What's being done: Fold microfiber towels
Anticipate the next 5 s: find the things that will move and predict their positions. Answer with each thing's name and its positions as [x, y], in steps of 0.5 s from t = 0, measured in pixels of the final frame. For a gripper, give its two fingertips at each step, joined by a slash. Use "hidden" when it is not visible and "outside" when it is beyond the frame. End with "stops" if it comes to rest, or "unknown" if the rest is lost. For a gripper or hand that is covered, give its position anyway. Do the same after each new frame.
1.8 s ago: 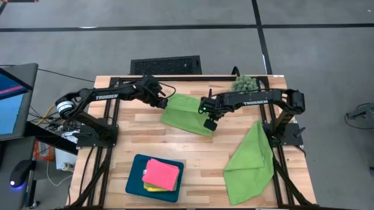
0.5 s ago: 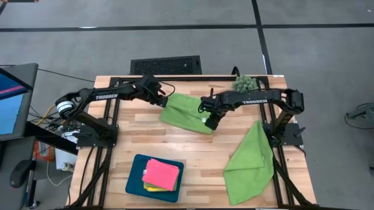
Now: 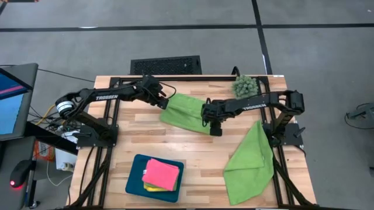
robot's left gripper: [165, 103]/[167, 104] [165, 103]/[167, 104] [165, 103]/[167, 104] [167, 101]/[169, 102] [170, 118]/[171, 120] stops
robot's right gripper: [212, 124]/[212, 118] [211, 120]/[211, 115] [213, 121]/[213, 120] [215, 118]/[215, 118] [212, 123]/[212, 118] [212, 122]/[213, 116] [211, 124]/[212, 121] [213, 122]/[213, 120] [214, 116]/[214, 116] [211, 123]/[211, 119] [211, 122]/[211, 122]

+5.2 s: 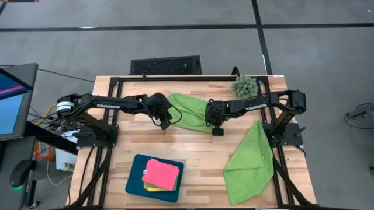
robot's left gripper: [171, 116]/[172, 118] [171, 116]/[172, 118] [171, 116]/[172, 118] [171, 116]/[172, 118] [174, 120]/[174, 122] [188, 120]/[189, 120] [190, 128]/[190, 128] [189, 130]/[189, 130] stops
robot's right gripper: [211, 123]/[211, 121] [212, 124]/[211, 120] [212, 125]/[212, 121] [212, 122]/[212, 120] [213, 123]/[213, 121] [213, 124]/[213, 121] [213, 124]/[213, 121] [212, 123]/[212, 120] [213, 121]/[213, 120] [217, 109]/[217, 109] [218, 105]/[219, 104]

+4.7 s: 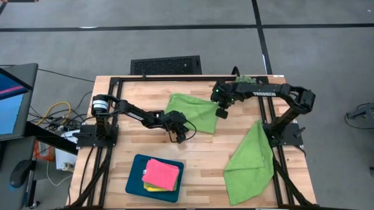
green towel with white tag: [191, 113] [191, 113] [191, 113] [191, 113] [191, 113] [191, 113] [191, 113] [193, 116] [199, 125] [203, 132] [205, 135]
robot's left gripper: [188, 131]/[188, 131] [188, 132]/[188, 132] [183, 102]/[183, 102] [179, 94]/[180, 96] [180, 97]/[180, 101] [176, 95]/[177, 99] [173, 102]/[173, 106] [175, 113]/[175, 114] [174, 132]/[174, 133] [186, 113]/[186, 115] [193, 116]/[192, 121]
robot's right gripper: [220, 106]/[220, 106] [218, 106]/[219, 103] [211, 106]/[214, 101] [207, 116]/[209, 111] [207, 116]/[209, 112] [207, 117]/[209, 112] [204, 129]/[205, 125] [213, 135]/[214, 134] [218, 149]/[218, 148] [226, 159]/[227, 158] [228, 163]/[228, 162]

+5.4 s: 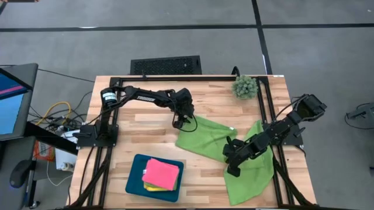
green towel with white tag: [207, 138] [207, 138] [207, 138] [207, 138] [207, 137] [208, 136] [209, 135] [207, 133] [206, 131] stops
robot's left gripper: [191, 119]/[190, 123] [194, 116]/[192, 120] [193, 117]/[191, 121] [192, 117]/[190, 121] [193, 117]/[193, 117] [193, 114]/[193, 114] [194, 111]/[194, 111] [193, 106]/[193, 109] [192, 100]/[193, 105] [188, 129]/[188, 129] [182, 133]/[182, 133]
robot's right gripper: [228, 163]/[228, 162] [228, 163]/[228, 161] [228, 162]/[228, 161] [228, 162]/[228, 161] [228, 162]/[228, 161] [228, 161]/[228, 160] [229, 159]/[229, 158] [225, 153]/[225, 152] [220, 138]/[220, 137] [216, 144]/[216, 144] [215, 153]/[216, 152]

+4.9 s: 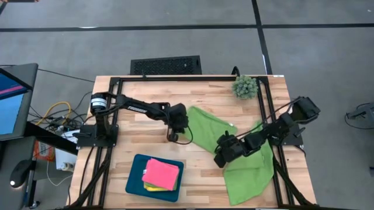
robot's left gripper: [185, 133]/[185, 133] [180, 132]/[180, 132] [178, 123]/[178, 123] [175, 128]/[172, 133] [174, 129]/[171, 135] [174, 130]/[171, 136] [173, 130]/[170, 136] [171, 133]/[171, 133] [169, 131]/[169, 131] [176, 122]/[176, 122] [180, 115]/[180, 115]
robot's right gripper: [216, 152]/[216, 152] [215, 151]/[215, 150] [215, 156]/[216, 154] [216, 157]/[217, 152] [216, 157]/[217, 152] [216, 157]/[217, 152] [212, 162]/[214, 156] [215, 161]/[215, 161] [214, 162]/[214, 162] [221, 150]/[222, 150] [225, 142]/[225, 142]

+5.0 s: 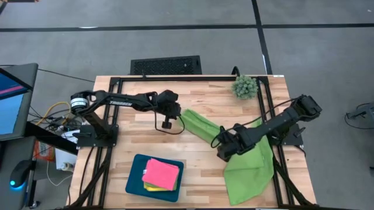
robot's left gripper: [180, 115]/[180, 115] [184, 112]/[184, 112] [186, 109]/[186, 109] [186, 107]/[185, 110] [186, 97]/[186, 100] [189, 116]/[189, 116] [189, 114]/[189, 114] [189, 111]/[189, 111] [189, 115]/[189, 115] [184, 118]/[184, 118] [191, 111]/[191, 111]
robot's right gripper: [225, 142]/[225, 142] [227, 138]/[227, 138] [227, 135]/[229, 133] [226, 134]/[230, 129] [221, 126]/[226, 122] [219, 127]/[219, 127] [220, 128]/[220, 127] [217, 121]/[217, 121] [218, 139]/[219, 139] [218, 140]/[218, 139] [212, 122]/[212, 122]

